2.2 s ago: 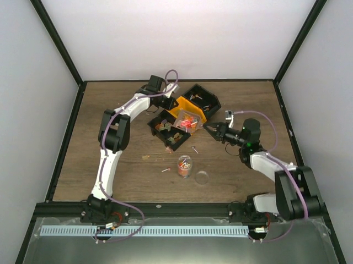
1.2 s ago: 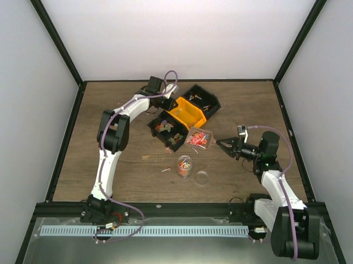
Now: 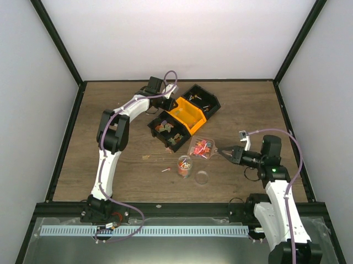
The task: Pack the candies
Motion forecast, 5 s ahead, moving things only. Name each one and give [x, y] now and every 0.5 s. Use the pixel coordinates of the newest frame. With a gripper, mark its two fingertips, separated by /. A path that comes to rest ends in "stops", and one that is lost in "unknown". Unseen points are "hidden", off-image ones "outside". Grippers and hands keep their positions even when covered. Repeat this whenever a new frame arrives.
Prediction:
red and orange candies: [201, 148] [199, 148] [200, 151] [201, 151] [199, 152] [196, 154] [194, 157] [193, 156] [187, 160] [186, 163] [185, 164]
robot's right gripper: [218, 150]/[219, 151] [216, 150]/[217, 150] [217, 152]/[218, 152] [218, 152]/[219, 152] [219, 151]/[220, 151] [214, 153]/[215, 153] [212, 153]/[213, 153] [213, 147]/[214, 147] [209, 151]/[210, 151] [211, 147]/[212, 147] [211, 149]/[212, 149]

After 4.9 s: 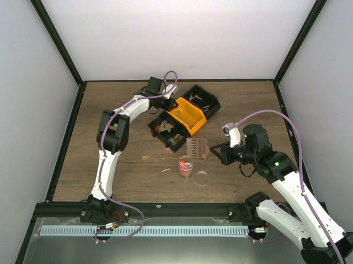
clear slotted scoop: [199, 148] [204, 141] [219, 130] [216, 136] [218, 135] [220, 139] stops
black and orange bin row: [185, 117] [185, 117] [185, 118] [186, 119] [187, 120] [187, 120] [187, 120] [188, 117] [189, 114] [188, 110] [187, 109]
robot's left gripper: [176, 105]/[177, 106] [176, 105]/[177, 106] [176, 106]/[178, 107] [176, 106]/[179, 107] [174, 107]/[180, 110] [172, 100]/[183, 107] [156, 98]/[170, 103] [143, 100]/[158, 103] [143, 99]/[157, 102] [143, 100]/[158, 103] [143, 102]/[158, 105]
robot's right gripper: [211, 149]/[212, 148] [211, 142]/[212, 142] [229, 137]/[230, 138] [227, 139]/[227, 140] [229, 134]/[233, 138] [236, 129]/[243, 134] [197, 123]/[204, 122] [176, 124]/[184, 120] [179, 120]/[183, 118] [173, 109]/[178, 107] [184, 107]/[199, 105]

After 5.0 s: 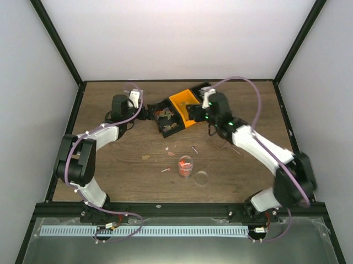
clear round lid: [202, 177] [202, 177] [202, 177] [202, 177] [202, 176] [203, 168] [201, 152] [190, 139] [186, 138] [185, 139] [184, 140]
robot's left gripper: [143, 103]/[158, 105] [150, 107]/[165, 110] [154, 128]/[169, 133] [153, 134]/[168, 137] [153, 134]/[168, 138] [152, 133]/[167, 137] [154, 123]/[165, 126] [169, 128]/[168, 134] [180, 133]/[175, 142] [184, 135]/[180, 142] [186, 136]/[182, 142]
robot's right gripper: [187, 106]/[202, 104] [211, 146]/[217, 147] [207, 167]/[215, 168] [206, 174]/[212, 175] [207, 175]/[209, 175] [208, 173]/[208, 174] [212, 148]/[212, 149] [191, 137]/[192, 137] [189, 139]/[189, 139] [188, 141]/[188, 141] [187, 142]/[187, 142]

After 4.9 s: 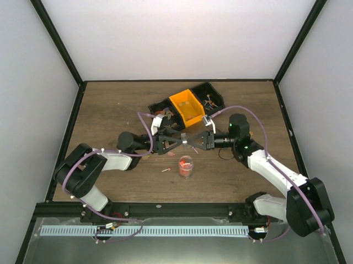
clear round lid: [184, 140] [184, 140] [184, 139] [185, 140] [186, 141] [186, 138] [187, 125] [178, 126] [185, 140] [189, 150] [186, 153]
robot's left gripper: [186, 135]/[181, 142] [187, 137]/[183, 142] [187, 137]/[184, 142] [187, 137]/[184, 141] [189, 138]/[186, 142] [189, 136]/[187, 142] [187, 120]/[193, 127] [172, 123]/[183, 130] [182, 139]/[193, 150] [175, 129]/[188, 138] [157, 125]/[172, 130]
robot's right gripper: [187, 142]/[187, 142] [187, 140]/[187, 140] [187, 141]/[187, 141] [187, 141]/[187, 141] [196, 133]/[198, 134] [204, 130]/[206, 131] [203, 131]/[206, 133] [202, 133]/[205, 134] [206, 133]/[210, 134] [204, 130]/[209, 131] [193, 149]/[199, 149]

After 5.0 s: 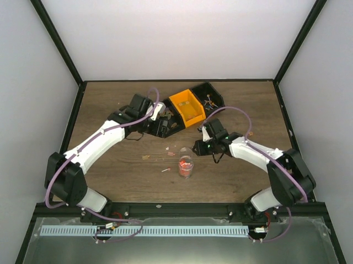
clear round lid: [186, 153] [186, 155] [191, 150] [198, 140] [206, 131] [200, 127] [201, 127] [201, 125] [200, 124] stops
robot's left gripper: [157, 126]/[172, 130] [159, 126]/[173, 131] [159, 127]/[174, 131] [159, 127]/[174, 132] [159, 120]/[174, 125] [177, 111]/[182, 118] [190, 115]/[192, 124] [198, 118]/[201, 128] [200, 120]/[204, 129] [201, 121]/[204, 127] [201, 121]/[204, 126]
robot's right gripper: [193, 150]/[199, 149] [190, 152]/[196, 151] [192, 153]/[195, 153] [196, 150]/[196, 150] [209, 132]/[209, 132] [201, 128]/[201, 128] [200, 127]/[200, 127] [200, 127]/[200, 127] [200, 125]/[200, 125] stops

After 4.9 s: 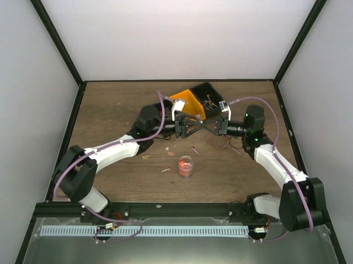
clear round lid: [200, 122] [200, 121] [200, 121] [201, 121] [201, 122] [198, 123] [194, 125] [190, 132] [188, 146] [188, 156] [189, 159]
robot's left gripper: [201, 121]/[204, 126] [201, 120]/[204, 126] [201, 120]/[204, 126] [202, 120]/[204, 125] [202, 120]/[205, 125] [202, 119]/[205, 124] [194, 121]/[202, 126] [184, 130]/[194, 136] [180, 142]/[191, 151] [182, 151]/[192, 160] [183, 152]/[194, 163]
robot's right gripper: [201, 124]/[201, 124] [201, 124]/[201, 124] [200, 123]/[200, 123] [200, 123]/[200, 123] [201, 123]/[201, 123] [216, 117]/[216, 118] [216, 122]/[216, 123] [215, 124]/[216, 125] [215, 127]/[215, 129] stops

